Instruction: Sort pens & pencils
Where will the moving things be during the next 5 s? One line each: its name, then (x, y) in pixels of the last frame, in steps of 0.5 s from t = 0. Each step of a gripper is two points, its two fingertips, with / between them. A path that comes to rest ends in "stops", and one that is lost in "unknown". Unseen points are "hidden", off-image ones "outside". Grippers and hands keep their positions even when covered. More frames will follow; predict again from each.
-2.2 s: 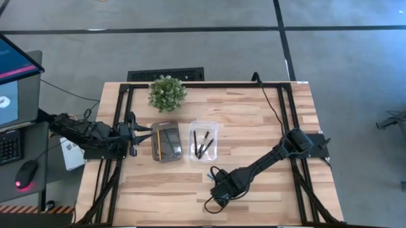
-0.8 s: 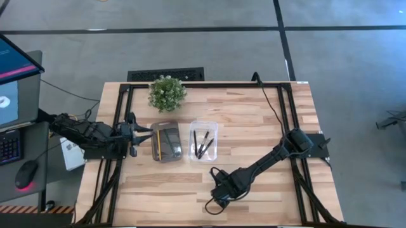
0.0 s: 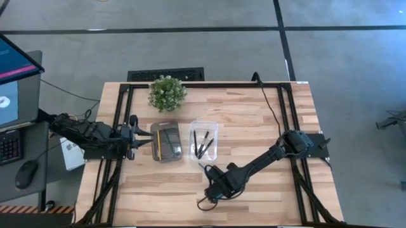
blue pencil: (209, 172) (201, 173) (189, 162) (175, 148) (163, 138) (157, 136) stops
robot's right gripper: (218, 184)/(219, 182) (213, 182)/(214, 180) (198, 177)/(199, 175) (189, 157)/(190, 155) (172, 143)/(173, 141) (168, 141)/(168, 139) stops

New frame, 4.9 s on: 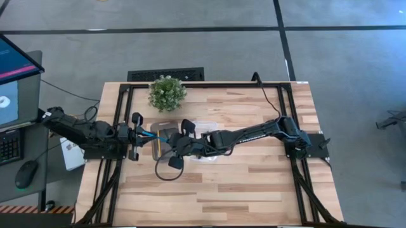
blue pencil: (156, 137) (157, 136) (159, 132) (160, 136) (161, 135) (160, 132) (164, 136) (167, 142) (166, 145) (164, 148) (162, 150)
robot's left gripper: (157, 134)/(157, 135) (158, 133)/(158, 134) (158, 130)/(158, 130) (159, 133)/(159, 133) (160, 129)/(160, 129) (159, 126)/(160, 126) (164, 130)/(164, 130) (166, 135)/(166, 135) (162, 139)/(162, 139) (160, 144)/(161, 144) (162, 144)/(163, 144)
robot's right gripper: (167, 144)/(168, 142) (168, 144)/(169, 142) (174, 151)/(175, 146) (199, 152)/(202, 140) (216, 133)/(221, 122) (227, 129)/(233, 118) (228, 130)/(233, 119) (228, 130)/(233, 119) (229, 121)/(235, 110) stops

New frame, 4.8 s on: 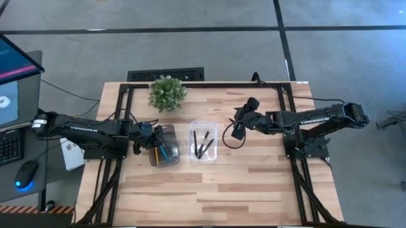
robot's left gripper: (162, 145)/(162, 144) (162, 144)/(163, 143) (161, 143)/(163, 142) (166, 131)/(168, 131) (159, 111)/(160, 114) (141, 115)/(141, 119) (148, 120)/(149, 124) (156, 124)/(157, 127) stops
robot's right gripper: (229, 119)/(234, 108) (229, 119)/(234, 108) (230, 119)/(235, 109) (230, 119)/(235, 108) (226, 115)/(231, 105) (236, 111)/(241, 101) (241, 115)/(246, 105) (243, 120)/(247, 110) (243, 124)/(247, 114) (250, 121)/(254, 112) (256, 119)/(260, 110)

